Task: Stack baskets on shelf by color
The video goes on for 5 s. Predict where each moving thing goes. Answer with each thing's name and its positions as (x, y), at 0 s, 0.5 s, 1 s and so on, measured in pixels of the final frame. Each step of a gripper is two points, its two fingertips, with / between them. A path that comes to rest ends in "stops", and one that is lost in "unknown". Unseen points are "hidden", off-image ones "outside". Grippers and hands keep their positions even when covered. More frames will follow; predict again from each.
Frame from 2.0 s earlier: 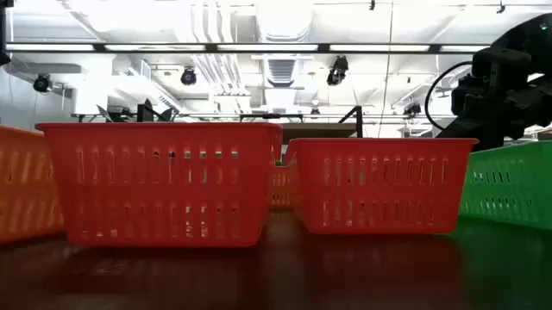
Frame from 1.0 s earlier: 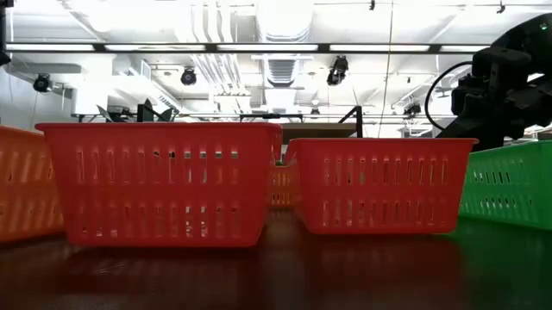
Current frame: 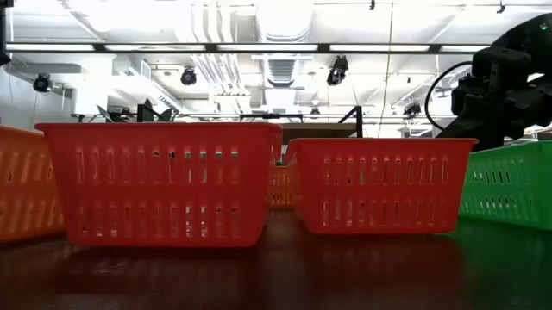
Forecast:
left gripper: outside outside outside (95, 12)/(78, 0) (110, 23)/(94, 0) (125, 17)/(109, 0) (128, 12)/(113, 0) (124, 5)/(110, 0) stops
right gripper: (419, 155)/(470, 172) (416, 150)/(467, 169) (413, 145)/(465, 166) (409, 121)/(461, 152) (411, 69)/(449, 121) (418, 24)/(439, 78) (411, 0)/(419, 37) (397, 6)/(401, 35) (389, 35)/(389, 33) (384, 64)/(378, 47) (391, 105)/(372, 121)

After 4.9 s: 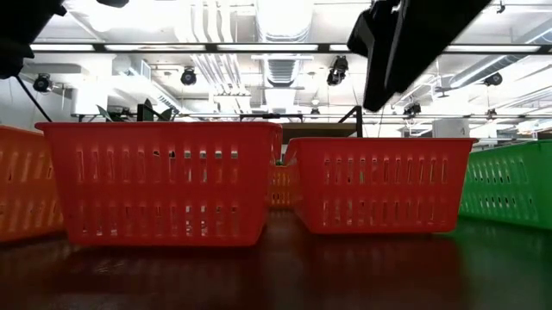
red plastic basket: (380, 185) (380, 185) (385, 180) (364, 86) (326, 22) (274, 30) (245, 69) (239, 94) (242, 104) (241, 108) (227, 108)
left gripper: (124, 6)/(110, 0) (118, 3)/(108, 0) (115, 1)/(108, 0) (109, 18)/(112, 0) (106, 30)/(117, 2) (104, 30)/(115, 2) (100, 30)/(110, 1) (95, 28)/(104, 0) (93, 27)/(101, 0) stops
right gripper: (388, 91)/(370, 110) (400, 158)/(378, 164) (374, 174)/(371, 168) outside outside (274, 10)/(276, 10) (236, 58)/(240, 55) (229, 86)/(233, 82) (232, 83)/(239, 78) (247, 65)/(251, 63) (255, 95)/(258, 92)

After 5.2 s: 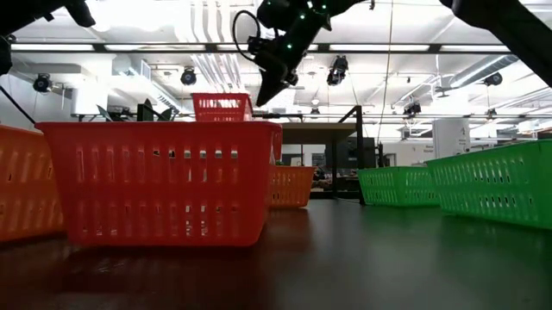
red plastic basket: (222, 108) (211, 108) (201, 109) (195, 109) stops
left gripper: (91, 26)/(98, 0) (91, 26)/(98, 0) (92, 26)/(99, 0) (93, 27)/(101, 0) (101, 29)/(111, 0) (136, 56)/(155, 0) outside outside outside outside outside
right gripper: (258, 107)/(260, 104) (245, 106)/(248, 104) (236, 105)/(240, 102) (246, 100)/(248, 97) (251, 55)/(254, 54) (304, 36)/(310, 37) (321, 23)/(327, 25) (328, 13)/(334, 13) (335, 2)/(342, 2) stops

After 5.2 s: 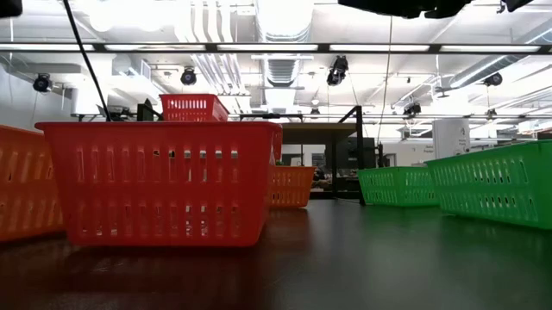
orange plastic basket: (22, 183) (22, 183) (28, 156) (132, 63) (261, 11) (258, 69) (257, 97) (258, 103) (260, 107) stops
red plastic basket: (161, 183) (161, 183) (161, 183) (188, 183) (206, 183) stops
left gripper: outside outside outside outside outside (255, 75)/(254, 71) (254, 94)/(252, 91) (256, 101)/(254, 98) (258, 102)/(255, 97) (257, 87)/(253, 81) (250, 51)/(245, 49)
right gripper: (337, 2)/(343, 3) (337, 3)/(343, 5) (338, 5)/(344, 7) (344, 11)/(350, 13) (364, 23)/(369, 26) (371, 26)/(376, 29) (373, 27)/(377, 29) (373, 27)/(377, 30) (373, 28)/(377, 30) (373, 28)/(377, 31) (369, 40)/(373, 42)

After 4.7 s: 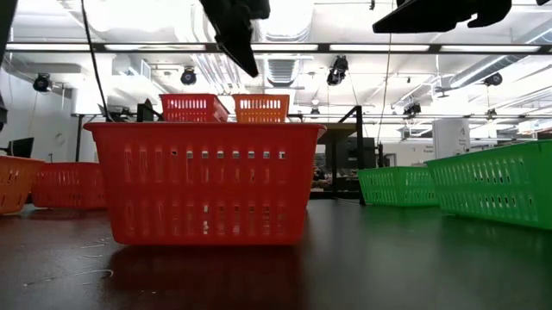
green plastic basket: (404, 186) (404, 186) (404, 186) (404, 186) (404, 186) (404, 186) (399, 186) (410, 168) (403, 108) (323, 25) (317, 33)
left gripper: (256, 77)/(253, 71) (246, 34)/(239, 33) (217, 12)/(205, 17) (181, 0)/(154, 15) outside outside outside outside outside outside outside
right gripper: (373, 28)/(377, 31) (366, 47)/(370, 50) (356, 60)/(361, 63) (389, 94)/(394, 96) (383, 132)/(396, 134) (375, 175)/(385, 171) (385, 195)/(387, 191) (402, 163)/(405, 159) (412, 83)/(415, 79) (368, 15)/(372, 13) (332, 33)/(336, 30)

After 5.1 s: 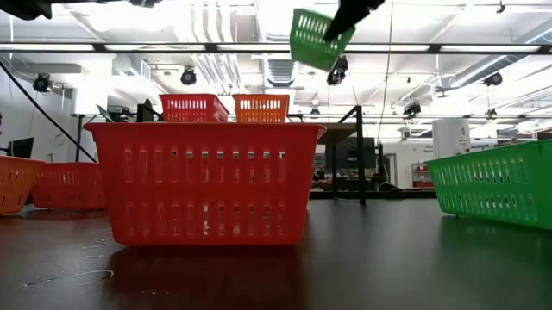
green plastic basket: (320, 40) (318, 98) (310, 108) stops
left gripper: outside outside outside outside outside outside outside (226, 171)/(241, 164) (232, 180)/(249, 172) (232, 184)/(246, 178) (224, 181)/(232, 177)
right gripper: (326, 40)/(329, 38) (328, 94)/(330, 90) (318, 112)/(321, 108) (323, 104)/(326, 100) (328, 95)/(330, 92) (332, 91)/(333, 86) (335, 91)/(332, 85) (338, 91)/(331, 83) (339, 92)/(330, 83) (339, 96)/(328, 90) (338, 103)/(324, 100)

